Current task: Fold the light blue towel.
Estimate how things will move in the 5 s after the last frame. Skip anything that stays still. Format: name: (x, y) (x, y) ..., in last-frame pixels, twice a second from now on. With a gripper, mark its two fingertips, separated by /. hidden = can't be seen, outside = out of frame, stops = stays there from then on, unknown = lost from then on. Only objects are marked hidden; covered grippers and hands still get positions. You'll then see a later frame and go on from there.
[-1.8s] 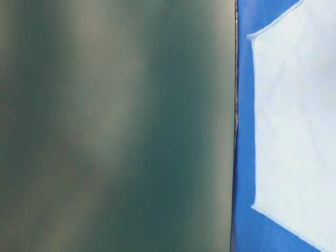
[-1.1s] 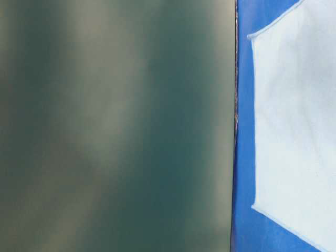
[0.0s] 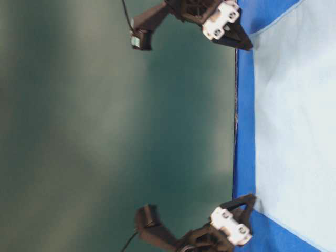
light blue towel: (298, 121) (298, 121) (292, 121) (290, 121) (296, 122) (302, 123) (309, 124) (312, 125) stops
left gripper: (251, 48)/(248, 50) (256, 47)/(253, 48) (247, 44)/(245, 46) (241, 37)/(239, 39) outside outside outside (272, 2)/(261, 3) (275, 10)/(268, 12) (291, 20)/(287, 24) (300, 25)/(297, 29)
right gripper: (256, 197)/(252, 194) (258, 196)/(255, 193) (246, 197)/(243, 194) (242, 203)/(240, 200) (258, 214)/(255, 210) (279, 226)/(276, 222) (300, 239)/(297, 234) (286, 239)/(272, 230) (278, 223)/(256, 216) (297, 219)/(276, 215) (305, 224)/(295, 220)

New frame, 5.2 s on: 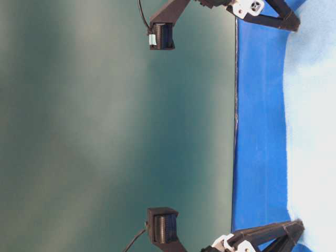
light blue towel: (312, 126) (290, 124) (245, 121) (239, 111) (246, 98) (252, 73) (261, 22) (278, 22) (290, 72) (295, 80) (298, 91)
left gripper: (299, 26)/(297, 30) (255, 17)/(252, 21) (202, 5)/(199, 7) (181, 41)/(179, 43) (169, 91)/(167, 94) (169, 91)/(167, 94) (183, 55)/(181, 58) (195, 64)/(192, 66) (207, 101)/(204, 104) (208, 113)/(205, 116) (209, 117)/(205, 120)
right gripper: (303, 225)/(301, 221) (255, 227)/(253, 223) (196, 222)/(193, 217) (184, 171)/(180, 166) (186, 107)/(180, 101) (196, 60)/(187, 55) (210, 0)/(201, 0) (248, 13)/(238, 12) (301, 84)/(293, 78) (315, 93)/(290, 93) (316, 101)/(281, 100)

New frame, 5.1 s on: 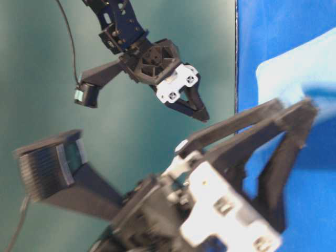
light blue towel: (298, 94) (298, 100) (297, 106) (297, 108) (297, 108) (297, 108) (297, 108) (296, 108) (291, 108) (287, 109) (297, 108)
left gripper: (209, 118)/(205, 121) (193, 71)/(188, 74) (176, 24)/(172, 27) (181, 26)/(177, 29) (191, 42)/(187, 45) (229, 63)/(226, 65) (267, 78)/(264, 80) (264, 78)/(262, 80) (252, 77)/(250, 79) (242, 70)/(239, 73) (261, 55)/(257, 59)
right gripper: (316, 104)/(280, 101) (246, 170)/(223, 168) (177, 237)/(166, 235) (174, 227)/(166, 225) (190, 197)/(183, 194) (227, 170)/(222, 166) (263, 151)/(259, 148) (263, 147)/(259, 144) (254, 145)/(251, 141) (249, 148)/(246, 144) (280, 157)/(276, 151)

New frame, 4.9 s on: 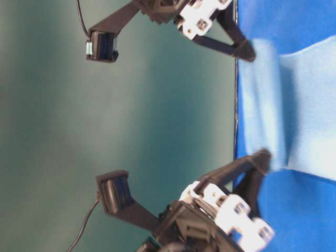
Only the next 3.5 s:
light blue towel: (294, 109) (310, 105) (313, 107) stops
left gripper: (255, 56)/(252, 60) (288, 50)/(284, 54) (316, 55)/(310, 60) (260, 42)/(250, 50) (225, 35)/(214, 44) outside outside outside
right gripper: (270, 155)/(266, 150) (327, 162)/(322, 156) (335, 178)/(309, 169) (283, 211)/(259, 192) (251, 230)/(229, 206) outside outside outside

